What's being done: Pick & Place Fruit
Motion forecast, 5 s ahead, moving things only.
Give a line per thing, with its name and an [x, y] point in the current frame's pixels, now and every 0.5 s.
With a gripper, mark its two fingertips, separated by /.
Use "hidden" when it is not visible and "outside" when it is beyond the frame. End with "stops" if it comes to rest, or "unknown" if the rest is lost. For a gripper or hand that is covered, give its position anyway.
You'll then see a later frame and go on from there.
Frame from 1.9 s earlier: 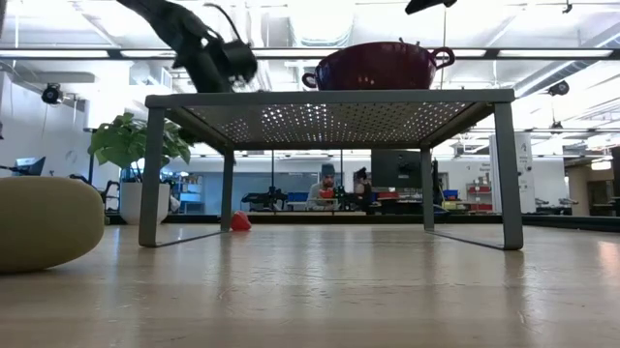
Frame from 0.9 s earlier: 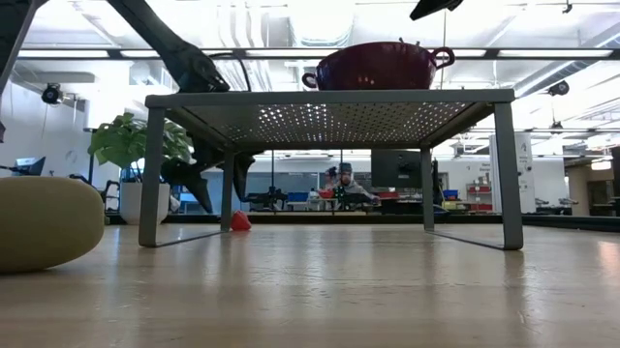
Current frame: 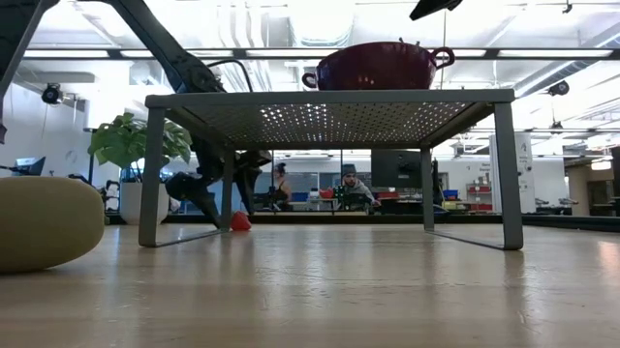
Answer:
red strawberry: [239, 221] [239, 221] [239, 221] [239, 221] [237, 221] [235, 221] [235, 221] [234, 221] hidden hidden [288, 60]
robot's left gripper: [219, 229]/[250, 217] [220, 229]/[249, 213] [221, 229]/[250, 216] [229, 227]/[250, 217] [225, 228]/[246, 217] [222, 228]/[242, 218] [226, 227]/[241, 219] [227, 226]/[240, 219] [232, 206]/[245, 199] [247, 144]/[259, 138] [281, 87]/[290, 76]
robot's right gripper: [411, 20]/[411, 20] [411, 20]/[411, 20] [411, 20]/[411, 20] [411, 20]/[411, 20] [411, 20]/[411, 20] [411, 21]/[411, 21] [411, 21]/[411, 21] [411, 21]/[411, 21] [411, 21]/[411, 21] [421, 29]/[421, 29] [425, 31]/[425, 31]

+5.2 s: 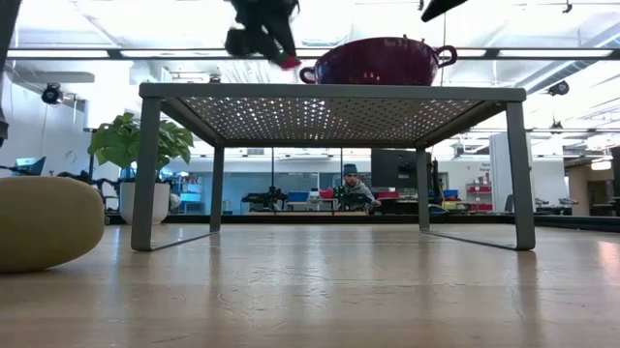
red strawberry: [288, 60] [326, 7] [337, 5] [350, 13] [365, 35] hidden hidden hidden hidden hidden hidden
robot's left gripper: [281, 69]/[289, 58] [317, 12]/outside [337, 12]/outside [348, 15]/outside [353, 34]/[361, 15] [368, 55]/[378, 38] [364, 63]/[376, 43] [336, 19]/outside outside outside [88, 18]/outside
robot's right gripper: [423, 23]/[423, 23] outside outside outside outside outside outside stops

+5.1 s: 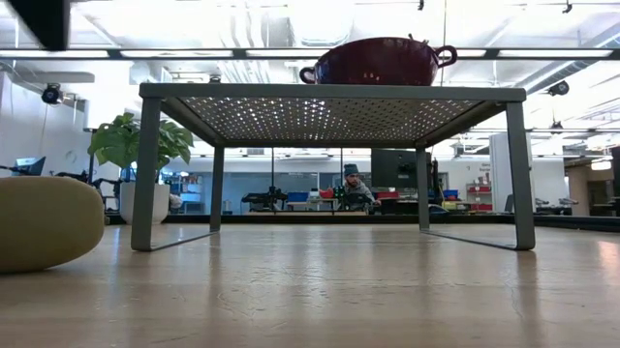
tan potato: [41, 223] [41, 223] [41, 223] [41, 223] [41, 223] [41, 223] [36, 219] [16, 177] [51, 59] [154, 1] hidden
robot's left gripper: [62, 42]/outside [47, 78]/outside [48, 115]/[16, 97] [37, 158]/outside [47, 211]/[11, 217] [45, 242]/[9, 258] [28, 249]/outside outside outside outside outside

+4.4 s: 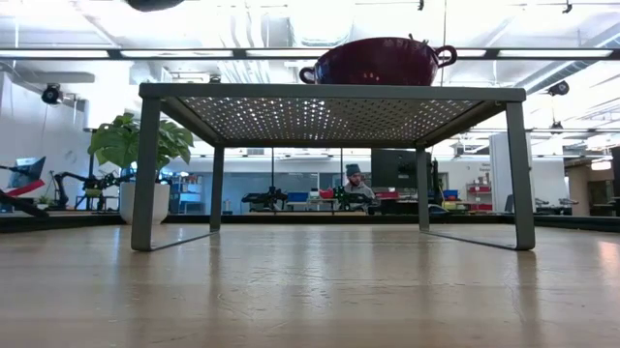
tan potato: [154, 1] hidden hidden [343, 9] [351, 33] hidden hidden hidden hidden hidden hidden
robot's left gripper: outside outside outside [338, 18]/[352, 4] [342, 49]/[356, 37] [346, 67]/[360, 59] [346, 69]/[360, 61] [344, 53]/[359, 41] [321, 0]/outside outside outside
robot's right gripper: outside outside outside outside outside outside outside outside outside outside outside/[431, 0]

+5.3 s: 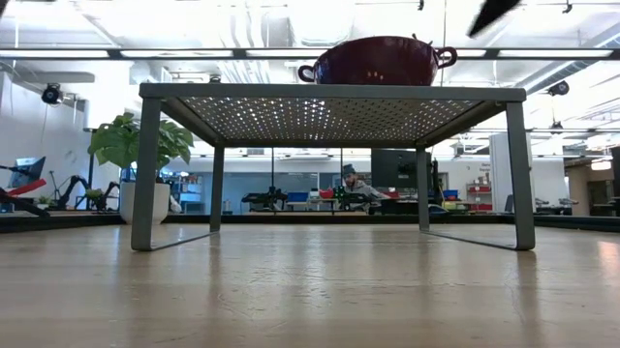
robot's right gripper: [465, 33]/[465, 34] [549, 55]/[544, 66] outside outside outside outside outside outside outside outside outside

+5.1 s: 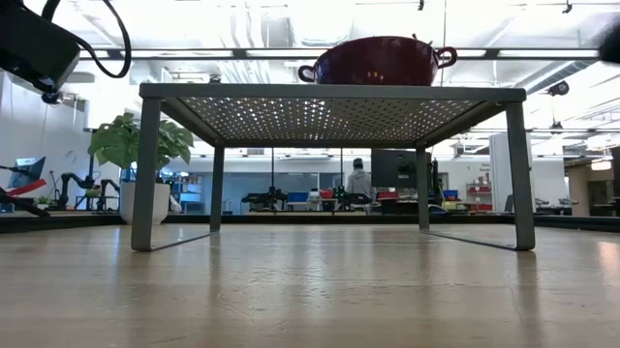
robot's right gripper: outside outside [398, 7]/[385, 30] [394, 46]/[385, 63] [393, 53]/[385, 69] [392, 51]/[383, 73] outside/[373, 14] outside outside outside outside

